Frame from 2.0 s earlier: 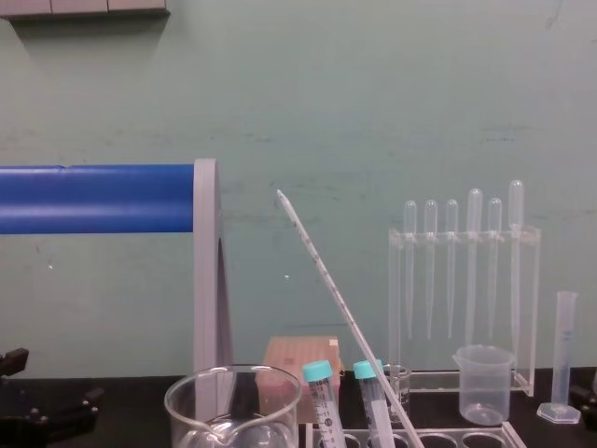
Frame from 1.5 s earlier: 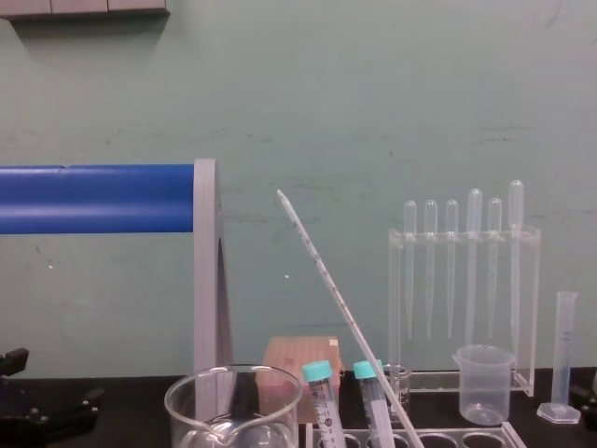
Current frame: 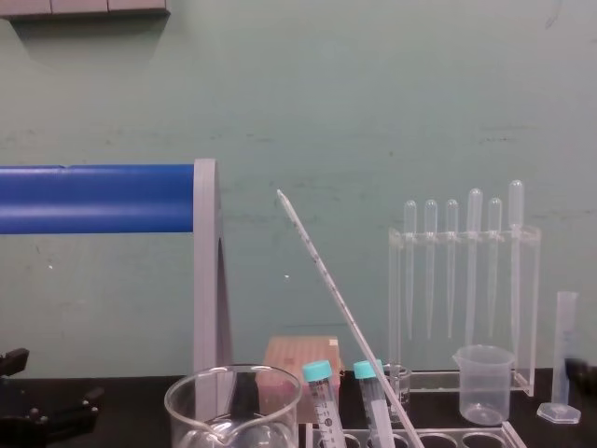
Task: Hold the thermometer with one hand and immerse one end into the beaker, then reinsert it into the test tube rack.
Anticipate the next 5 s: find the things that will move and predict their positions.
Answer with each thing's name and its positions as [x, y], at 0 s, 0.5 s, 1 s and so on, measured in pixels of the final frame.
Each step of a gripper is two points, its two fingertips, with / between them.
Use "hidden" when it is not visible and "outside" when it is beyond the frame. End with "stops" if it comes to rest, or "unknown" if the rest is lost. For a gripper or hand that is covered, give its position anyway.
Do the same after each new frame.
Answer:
glass thermometer: [378, 369] [378, 369] [378, 369] [378, 369] [378, 369] [378, 368] [380, 367] [385, 346] [406, 245] [407, 137] [274, 90]
right black gripper: [580, 379]/[568, 367] [452, 278]/[506, 264] [330, 288]/[374, 266] [288, 306]/[338, 278] [286, 305]/[333, 278] [291, 302]/[328, 280] [303, 296]/[322, 284] [320, 269]/[325, 264] [361, 156]/[367, 153] [376, 44]/[382, 44] [239, 4]/[246, 4]

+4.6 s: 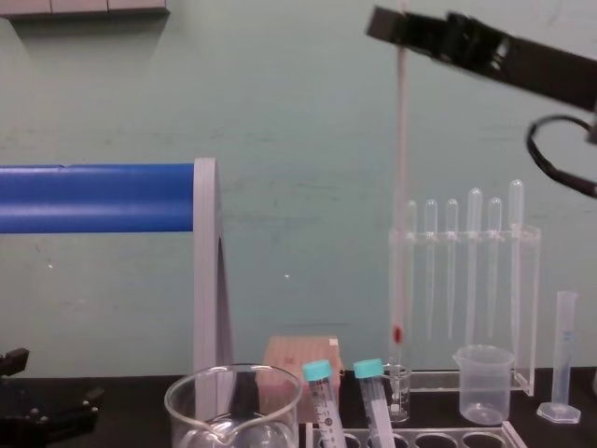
glass thermometer: [401, 114] [242, 84] [223, 230] [224, 302] [223, 331] stops
right black gripper: [371, 21]/[378, 22] [206, 0]/[214, 0] [184, 140]/[191, 140] [181, 213]/[189, 210] [179, 242]/[187, 238] stops

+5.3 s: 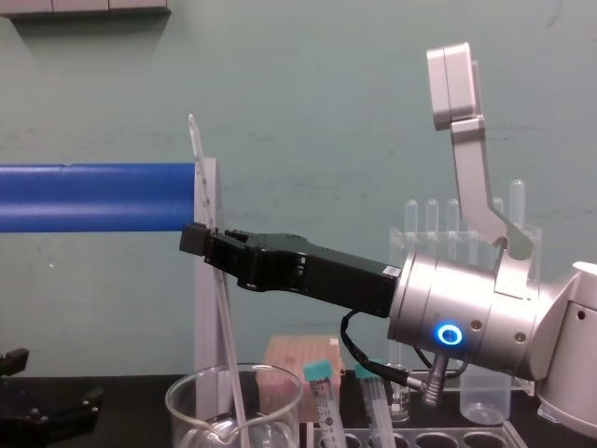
glass thermometer: [228, 328] [228, 328] [229, 328] [229, 328] [227, 237] [258, 63] [341, 62] [396, 185] [398, 234] [400, 242] [407, 270]
right black gripper: [184, 239]/[191, 235] [185, 239]/[192, 235] [185, 238]/[193, 234] [185, 237]/[193, 233] [185, 148]/[193, 146] [187, 15]/[194, 16] outside [354, 84]/[362, 83] [355, 148]/[361, 147] [356, 154]/[363, 153] [361, 182]/[368, 179]

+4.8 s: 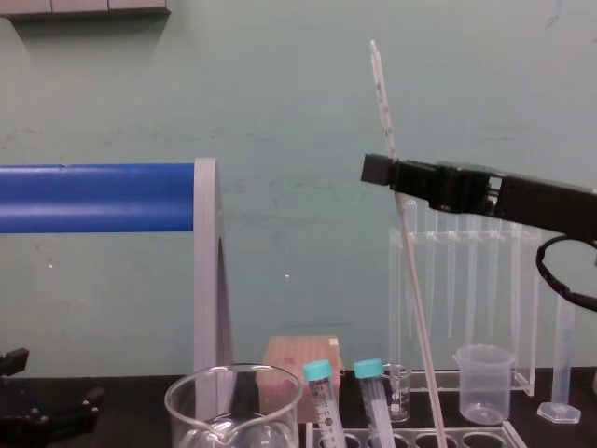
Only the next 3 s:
glass thermometer: [409, 258] [404, 290] [399, 322] [393, 350] [383, 362] [379, 367] [379, 367]
right black gripper: [365, 168]/[371, 166] [356, 202]/[363, 199] [347, 236]/[354, 231] [338, 264]/[348, 257] [325, 268]/[352, 252] [408, 209]/[457, 199] [514, 278]/[532, 268]

